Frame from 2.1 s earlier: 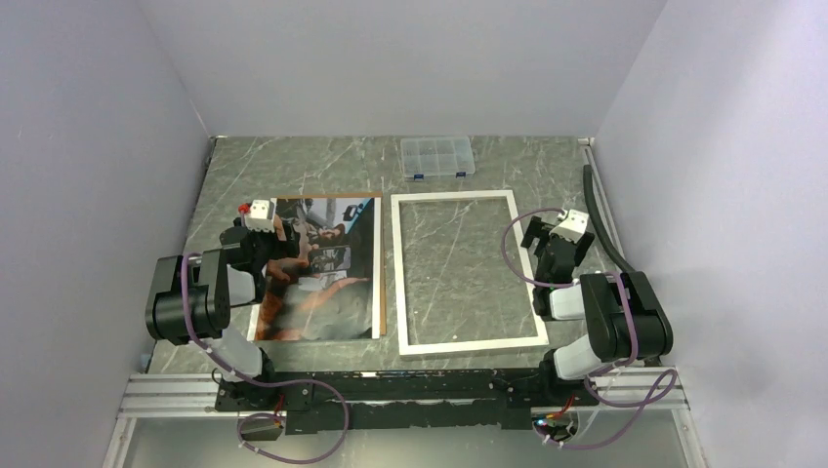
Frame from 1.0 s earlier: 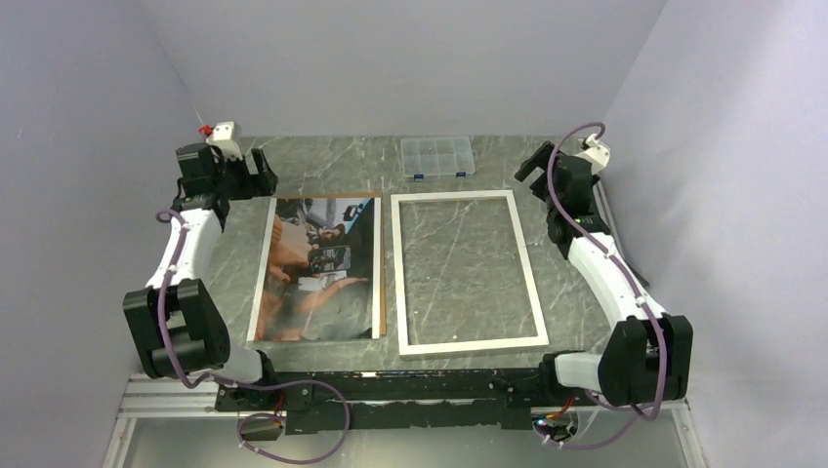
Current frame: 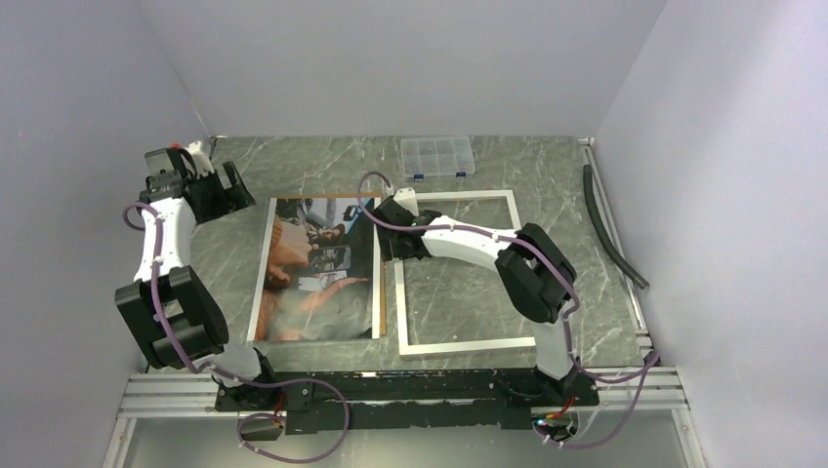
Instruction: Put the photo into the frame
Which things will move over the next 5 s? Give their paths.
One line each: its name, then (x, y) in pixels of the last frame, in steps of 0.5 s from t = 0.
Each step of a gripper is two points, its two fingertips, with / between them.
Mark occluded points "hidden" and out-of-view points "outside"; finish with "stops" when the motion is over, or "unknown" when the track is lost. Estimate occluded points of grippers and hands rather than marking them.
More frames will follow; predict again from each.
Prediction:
wooden picture frame: (463, 269) (463, 269) (461, 265) (441, 257) (422, 252) (416, 251) (411, 251) (428, 251) (452, 249) (460, 253) (464, 257)
robot's left gripper: (222, 214)/(253, 202) (238, 230)/(270, 221) (265, 232)/(298, 230) (278, 226)/(310, 226) (292, 216)/(323, 219) (313, 199)/(344, 207) (352, 180)/(384, 191) (380, 173)/(412, 187) (395, 170)/(426, 186) (367, 185)/(398, 199) (354, 202)/(385, 215)
robot's right gripper: (394, 252)/(423, 247) (391, 256)/(412, 253) (396, 257)/(403, 255) (373, 209)/(381, 210) (362, 207)/(369, 210) (365, 195)/(370, 200) (379, 190)/(386, 203) (408, 190)/(430, 209) (448, 214)/(465, 219) (498, 229)/(512, 231) (519, 250)/(533, 253)

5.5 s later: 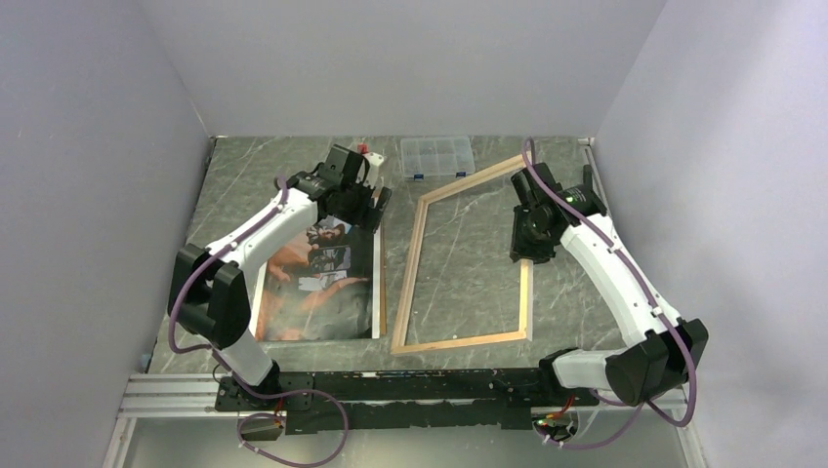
robot's left gripper: (347, 212)/(377, 225) (342, 225)/(369, 243) (353, 230)/(377, 251) (353, 233)/(375, 256) (357, 233)/(377, 257) (358, 236)/(378, 261) (366, 245)/(382, 272) (367, 233)/(386, 260) (258, 173)/(294, 187) (206, 226)/(237, 230) (216, 252)/(244, 256)
robot's right gripper: (517, 260)/(527, 261) (515, 262)/(526, 263) (518, 277)/(528, 279) (518, 277)/(527, 278) (507, 275)/(522, 277) (514, 266)/(533, 271) (513, 248)/(524, 252) (506, 234)/(534, 244) (457, 181)/(489, 194) (343, 236)/(376, 234) (354, 263)/(386, 262)

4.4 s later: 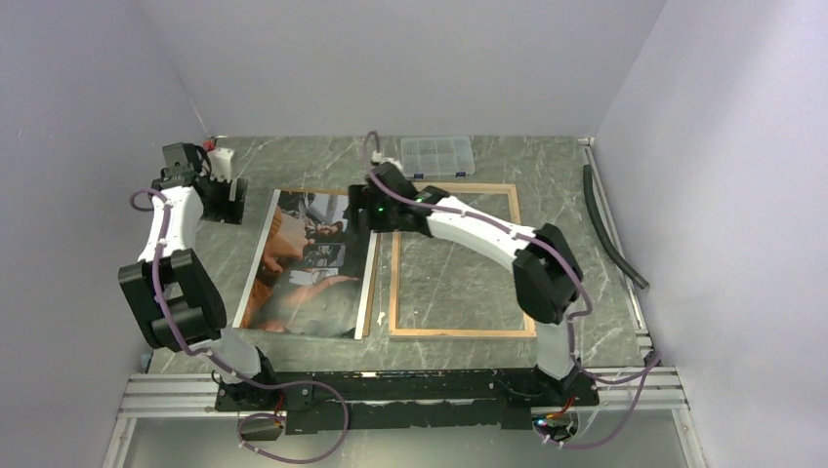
robot's left gripper: (207, 215)/(240, 219) (214, 252)/(242, 256) (237, 248)/(263, 253) (241, 248)/(266, 253) (242, 246)/(267, 252) (242, 246)/(267, 252) (238, 247)/(264, 252) (239, 240)/(264, 243) stops
robot's right gripper: (351, 226)/(384, 225) (354, 263)/(386, 262) (351, 261)/(382, 262) (351, 254)/(381, 258) (339, 240)/(368, 246) (347, 238)/(376, 243) (360, 248)/(391, 252) (369, 233)/(400, 238) (360, 219)/(389, 229) (358, 218)/(383, 231) (347, 205)/(369, 218)

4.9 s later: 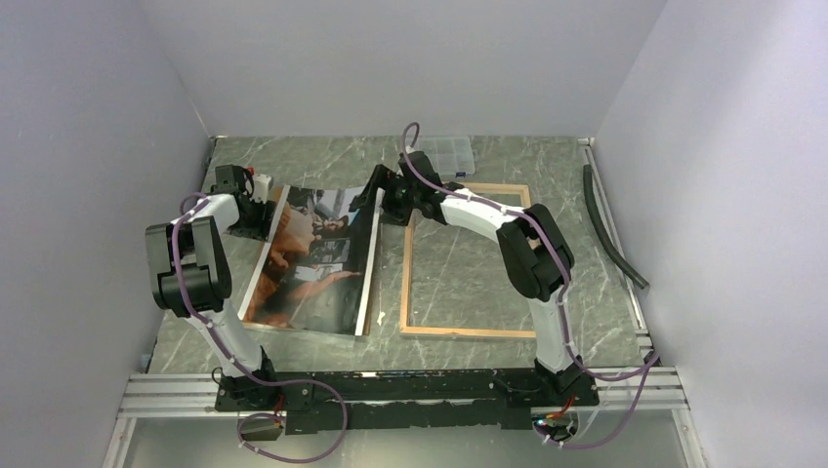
printed photo: (317, 260) (308, 257) (299, 255) (300, 253) (314, 250) (316, 251) (316, 249) (317, 248) (317, 247) stops
clear plastic sheet: (314, 264) (307, 261) (299, 259) (300, 257) (314, 254) (317, 255) (320, 254) (322, 253) (326, 251) (339, 245) (370, 230)
robot's right gripper: (353, 207)/(377, 220) (327, 200)/(342, 209) (328, 207)/(342, 217) (326, 207)/(339, 220) (347, 207)/(354, 216) (353, 209)/(357, 216) (362, 202)/(364, 205) (369, 200)/(373, 206) (373, 203)/(377, 210) (388, 210)/(388, 210) (423, 187)/(423, 187)

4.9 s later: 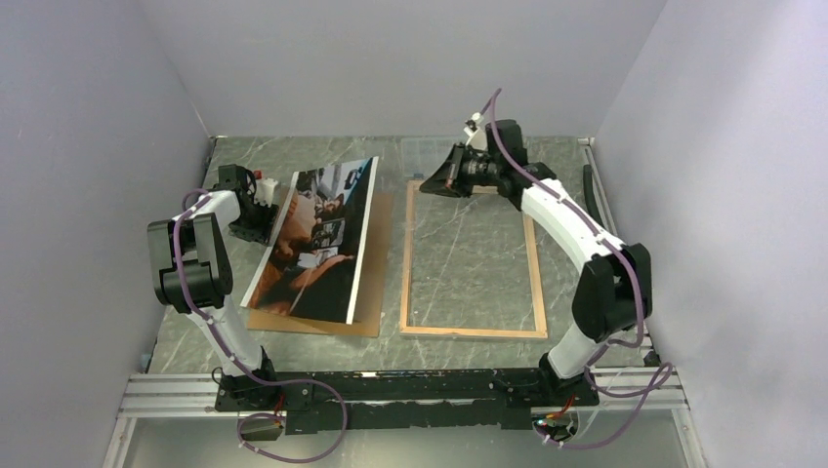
printed photo: (317, 239) (330, 255) stops
clear plastic sheet: (365, 233) (416, 207) (406, 207) (395, 207) (386, 206) (382, 206) (386, 210) (390, 222) (419, 222) (460, 229) (470, 232)
robot's left gripper: (251, 240)/(268, 244) (251, 240)/(273, 246) (267, 190)/(296, 198) (313, 181)/(328, 187) (324, 194)/(332, 198) (323, 200)/(331, 203) (325, 204)/(326, 204) (332, 217)/(332, 217) (330, 226)/(346, 223) (372, 230)/(394, 242) (392, 243)/(412, 258)
robot's right gripper: (422, 187)/(422, 187) (473, 151)/(474, 152) (485, 142)/(486, 142) (459, 166)/(459, 166) (450, 165)/(450, 165) (446, 162)/(446, 162) (447, 165)/(447, 166) (445, 187)/(448, 191) (461, 183)/(461, 183) (511, 188)/(511, 189) (530, 184)/(531, 184)

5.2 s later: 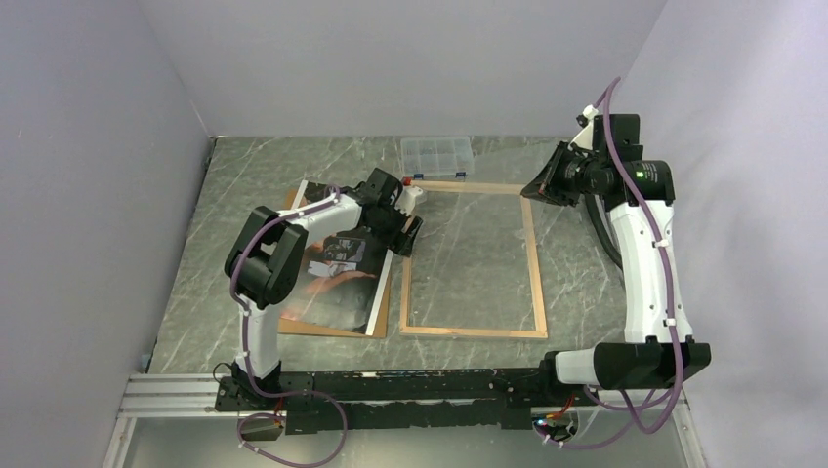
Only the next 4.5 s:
wooden picture frame: (471, 259) (471, 259) (454, 270) (454, 270) (453, 270) (437, 266) stops
printed photo: (333, 257) (333, 257) (327, 259) (327, 259) (326, 259) (308, 260) stops
brown backing board: (330, 261) (330, 261) (324, 262) (323, 262) (322, 262) (306, 265) stops
clear plastic sheet: (474, 233) (463, 235) (448, 238) (458, 240) (455, 240) (444, 239) (432, 236) (424, 232) (421, 237) (421, 241)
robot's left gripper: (391, 241)/(410, 254) (378, 244)/(396, 258) (364, 242)/(388, 257) (380, 236)/(402, 251) (376, 232)/(396, 245) (356, 231)/(379, 244) (335, 217)/(364, 229) (315, 232)/(343, 239) (317, 243)/(342, 250) (318, 244)/(343, 251)
robot's right gripper: (524, 192)/(525, 192) (507, 193)/(507, 193) (490, 196)/(490, 196) (513, 196)/(513, 196) (507, 202)/(507, 202) (496, 198)/(496, 198) (473, 186)/(473, 186) (458, 174)/(459, 174) (453, 185)/(453, 185) (452, 190)/(452, 190)

